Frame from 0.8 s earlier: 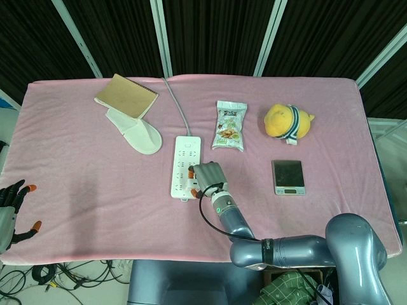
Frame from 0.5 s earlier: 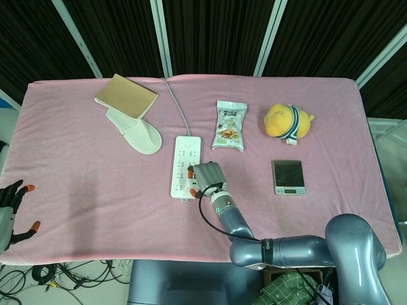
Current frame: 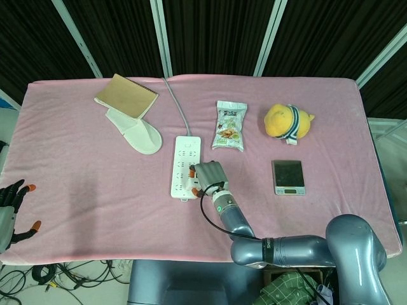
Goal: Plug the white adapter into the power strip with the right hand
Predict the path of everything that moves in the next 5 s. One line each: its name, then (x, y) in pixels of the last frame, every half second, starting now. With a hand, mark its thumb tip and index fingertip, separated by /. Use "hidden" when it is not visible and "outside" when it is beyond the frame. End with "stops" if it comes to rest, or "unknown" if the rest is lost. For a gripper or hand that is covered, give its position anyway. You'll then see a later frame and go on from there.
white adapter: (194, 182) (195, 184) (194, 184) (192, 184) (190, 185) (189, 185) (189, 185) (187, 186) stops
right robot hand: (193, 188)/(192, 177) (194, 189)/(193, 178) (193, 189)/(192, 178) (192, 189)/(190, 179) (190, 190)/(187, 180) (190, 190)/(187, 180) (189, 190)/(186, 180) (187, 192)/(184, 181) stops

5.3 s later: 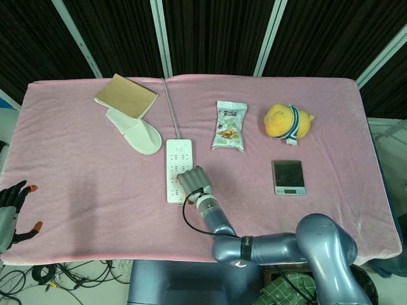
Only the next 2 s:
right robot hand: (188, 196)/(181, 184) (189, 193)/(183, 181) (195, 186)/(190, 173) (234, 175)/(229, 153) (286, 190)/(283, 151)

